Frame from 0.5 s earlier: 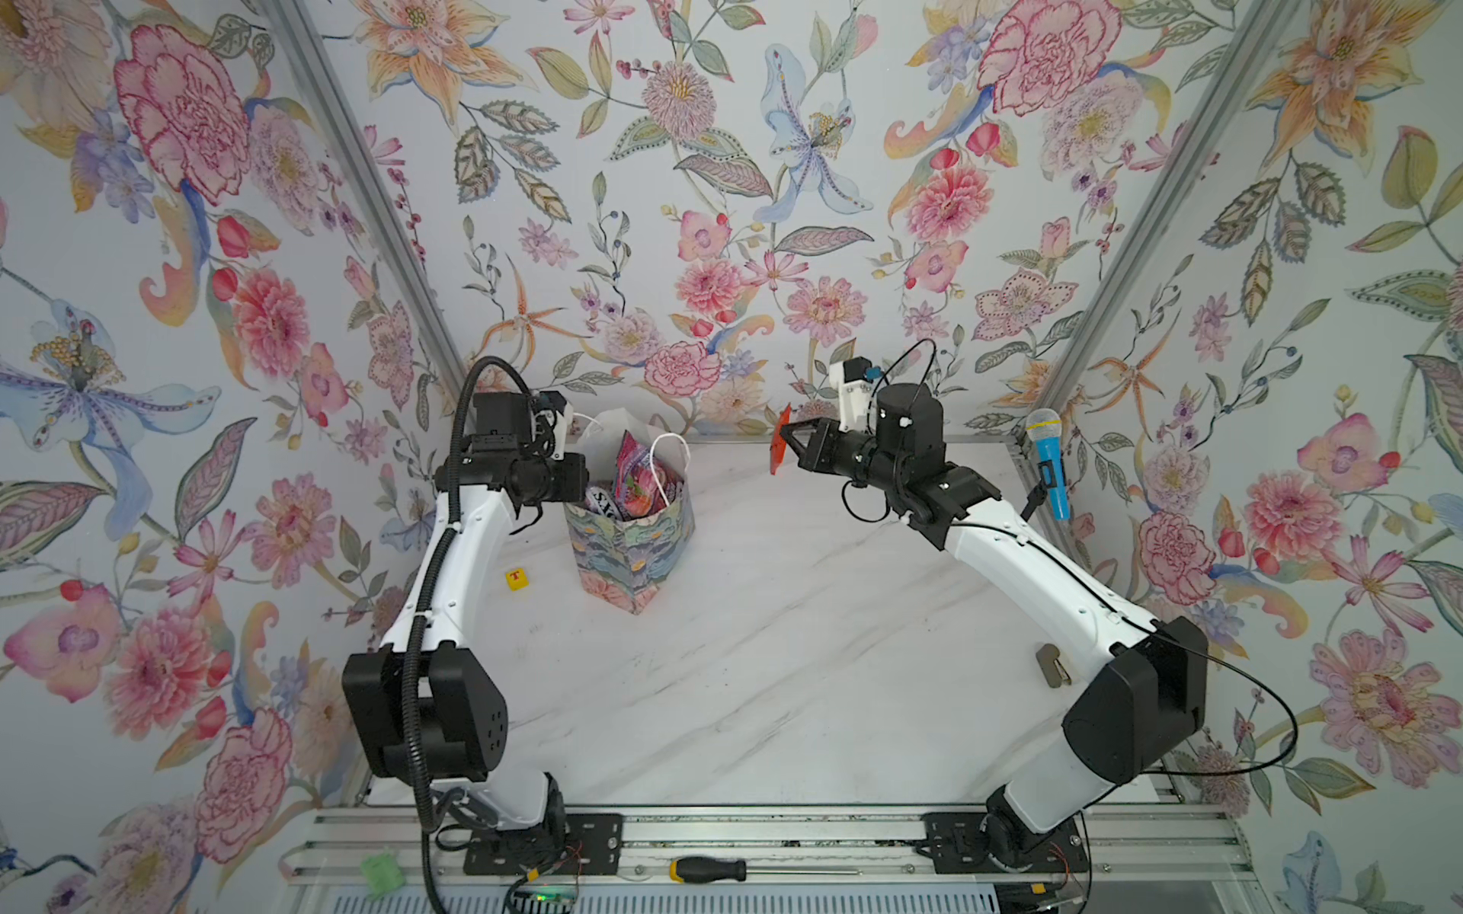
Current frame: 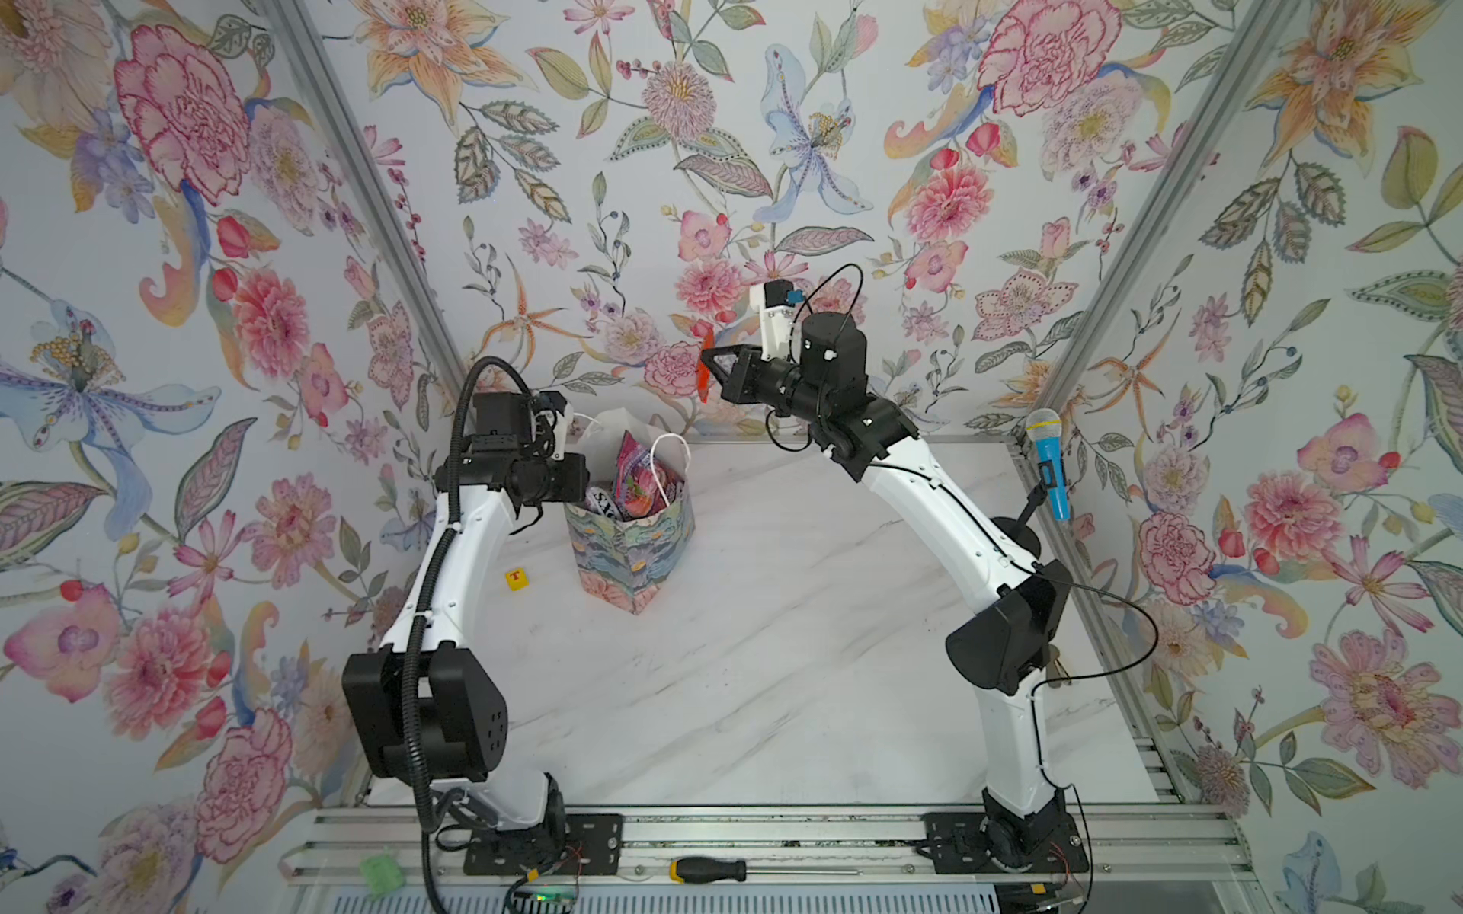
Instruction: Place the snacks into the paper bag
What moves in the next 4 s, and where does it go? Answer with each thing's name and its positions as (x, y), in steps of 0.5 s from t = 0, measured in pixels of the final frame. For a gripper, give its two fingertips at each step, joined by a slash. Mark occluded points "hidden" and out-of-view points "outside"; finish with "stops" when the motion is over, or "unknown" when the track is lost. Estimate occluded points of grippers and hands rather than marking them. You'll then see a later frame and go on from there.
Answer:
red snack packet: (706, 368) (694, 407) (682, 447) (670, 487) stops
robot's left gripper: (580, 476)/(590, 475) (581, 476)/(591, 475) (581, 476)/(591, 475) (566, 467)/(601, 462) (556, 456)/(611, 453) (506, 519)/(567, 512) (489, 585)/(545, 560) (500, 593)/(557, 572) (517, 569)/(575, 558)
robot's right gripper: (702, 354)/(703, 354) (651, 415)/(651, 414) (624, 451)/(642, 446) (636, 448)/(659, 441) (743, 419)/(787, 412) (871, 522)/(928, 519) (935, 566)/(995, 569) (928, 573)/(987, 573) (933, 563)/(992, 564)

